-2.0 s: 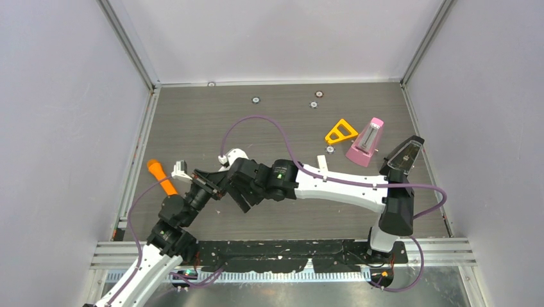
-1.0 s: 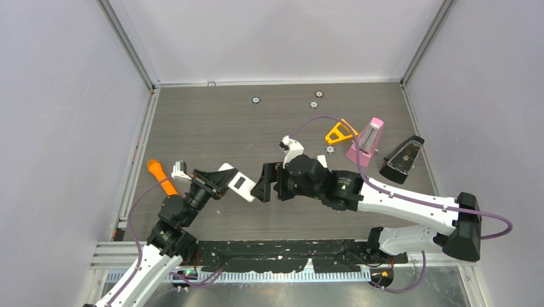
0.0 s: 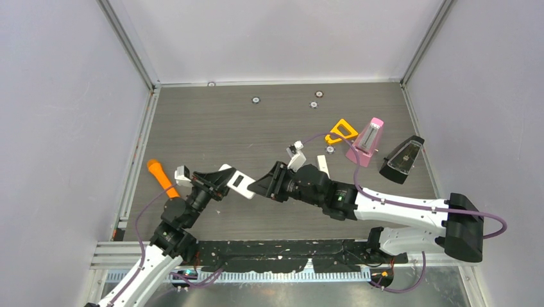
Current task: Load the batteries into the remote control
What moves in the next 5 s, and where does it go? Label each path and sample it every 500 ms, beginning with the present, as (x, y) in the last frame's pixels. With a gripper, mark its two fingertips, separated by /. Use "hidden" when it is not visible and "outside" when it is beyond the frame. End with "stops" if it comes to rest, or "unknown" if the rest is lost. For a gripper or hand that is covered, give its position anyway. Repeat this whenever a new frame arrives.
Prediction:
red and white remote control: (239, 181) (232, 176) (230, 177) (234, 184) (239, 192) (240, 195) (240, 195) (246, 189) (259, 175) hidden hidden
robot's left gripper: (235, 170)/(234, 167) (230, 165)/(228, 163) (227, 164)/(226, 161) (235, 170)/(235, 169) (243, 177)/(244, 176) (249, 181)/(249, 181) (249, 183)/(249, 183) (242, 181)/(249, 180) (212, 184)/(227, 177) (208, 184)/(225, 178) (208, 185)/(224, 179)
robot's right gripper: (249, 187)/(254, 189) (243, 183)/(246, 184) (238, 182)/(242, 184) (240, 186)/(253, 187) (248, 206)/(261, 198) (247, 212)/(254, 203) (243, 217)/(245, 214) (245, 207)/(247, 206) (271, 180)/(275, 179) (299, 158)/(303, 157) (298, 154)/(302, 152)

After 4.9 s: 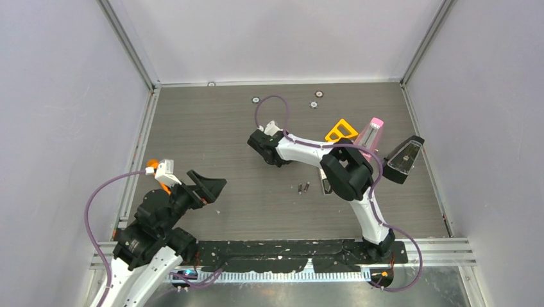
slim white remote control: (325, 175) (325, 175) (325, 175) (323, 174) (318, 172) (309, 174) (279, 204) (272, 216) stops
white battery cover: hidden hidden hidden hidden hidden hidden (280, 208) (274, 217) stops
robot's left gripper: (208, 185)/(225, 179) (207, 186)/(224, 180) (207, 186)/(225, 181) (212, 185)/(229, 183) (213, 183)/(230, 182) (229, 178)/(246, 186) (256, 173)/(265, 187) (264, 199)/(261, 218) (265, 211)/(265, 219) (267, 206)/(267, 216) (267, 211)/(267, 217)
robot's right gripper: (298, 154)/(302, 152) (292, 159)/(299, 152) (286, 164)/(299, 156) (321, 182)/(338, 177) (322, 185)/(329, 184) (312, 180)/(319, 178) (289, 215)/(291, 209) (283, 227)/(283, 219) stops

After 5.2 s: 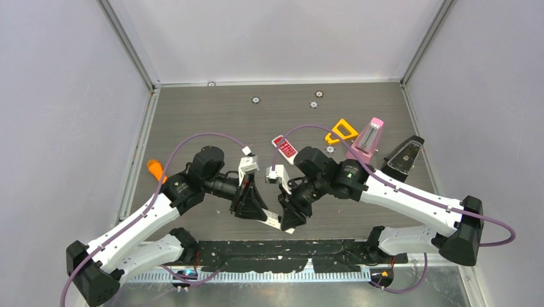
slim white remote control: (271, 218) (270, 218) (265, 204) (255, 180) (248, 168) (244, 165) (248, 162) (257, 167) (265, 182) (268, 188) (268, 188)
white battery cover: (274, 220) (273, 220) (267, 205) (256, 181) (248, 169) (244, 166) (248, 164) (257, 170) (267, 188) (270, 194) (269, 194)
robot's left gripper: (267, 211)/(267, 218) (267, 213)/(266, 219) (267, 208)/(267, 213) (253, 175)/(253, 174) (245, 165)/(243, 162) (244, 165)/(241, 162) (245, 168)/(237, 161) (235, 168)/(240, 171) (264, 182)/(270, 194) (272, 190)/(273, 199) (273, 192)/(273, 199)
robot's right gripper: (282, 227)/(283, 219) (281, 226)/(282, 219) (280, 212)/(285, 193) (289, 157)/(300, 154) (261, 151)/(275, 157) (253, 150)/(260, 153) (250, 149)/(257, 151) (264, 144)/(269, 142) (261, 171)/(264, 165) (263, 177)/(265, 171) (262, 177)/(265, 171)

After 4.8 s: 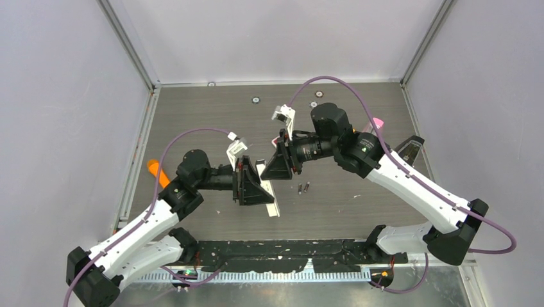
slim white remote control: (268, 188) (268, 188) (263, 184) (261, 180) (259, 182) (255, 181) (253, 179) (252, 181) (250, 185) (245, 188) (250, 197)
white battery cover: (269, 194) (269, 194) (281, 199) (283, 200) (283, 200) (283, 200) (283, 200) hidden hidden (283, 200) (283, 200)
robot's left gripper: (273, 191)/(274, 198) (273, 195)/(272, 199) (265, 186)/(269, 187) (263, 186)/(267, 187) (267, 191)/(266, 195) (265, 189)/(263, 195) (259, 175)/(261, 189) (249, 173)/(257, 174) (253, 175)/(256, 175) (246, 179)/(250, 179) (256, 189)/(258, 191)
robot's right gripper: (262, 177)/(264, 170) (263, 177)/(265, 171) (272, 189)/(286, 178) (277, 192)/(291, 184) (265, 205)/(272, 190) (261, 206)/(263, 197) (257, 201)/(262, 195) (257, 202)/(265, 196) (254, 205)/(265, 197) (291, 186)/(302, 184) (316, 187)/(327, 187)

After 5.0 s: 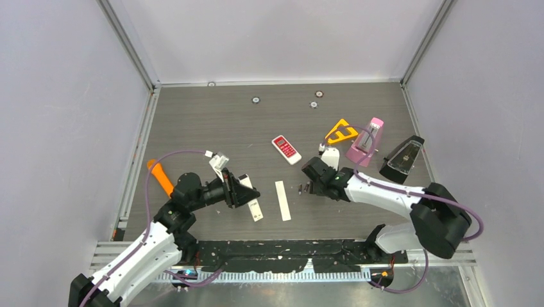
small black battery: (307, 187) hidden hidden hidden hidden hidden hidden hidden hidden (259, 201) hidden
robot's left gripper: (256, 189)/(259, 192) (256, 191)/(259, 194) (256, 191)/(258, 194) (258, 188)/(260, 190) (260, 181)/(260, 182) (259, 180)/(259, 180) stops
robot's right gripper: (315, 187)/(326, 188) (306, 184)/(316, 185) (307, 184)/(310, 185) (298, 178)/(300, 178) (267, 194)/(269, 193) (254, 198)/(255, 197) (254, 197)/(255, 195) (255, 198)/(257, 197) (256, 201)/(258, 199) (253, 210)/(265, 198) (264, 203)/(285, 187)

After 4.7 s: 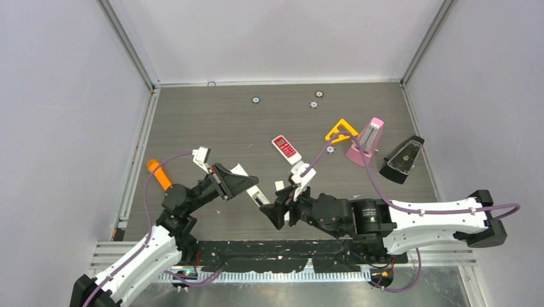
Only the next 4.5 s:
robot's left gripper: (256, 177)/(256, 178) (258, 181)/(257, 182) (259, 181)/(259, 182) (259, 182)/(258, 184) (259, 182)/(258, 184) (256, 180)/(255, 180) (254, 177)/(253, 177) (254, 177)/(254, 177) (254, 177)/(253, 178) (248, 185)/(250, 184)
robot's right gripper: (261, 207)/(276, 192) (262, 195)/(284, 185) (250, 203)/(270, 196) (249, 201)/(266, 197) (250, 202)/(260, 200) (250, 202)/(256, 200) (252, 202)/(263, 199) (254, 202)/(262, 200) (252, 203)/(265, 200) (292, 186)/(305, 186)

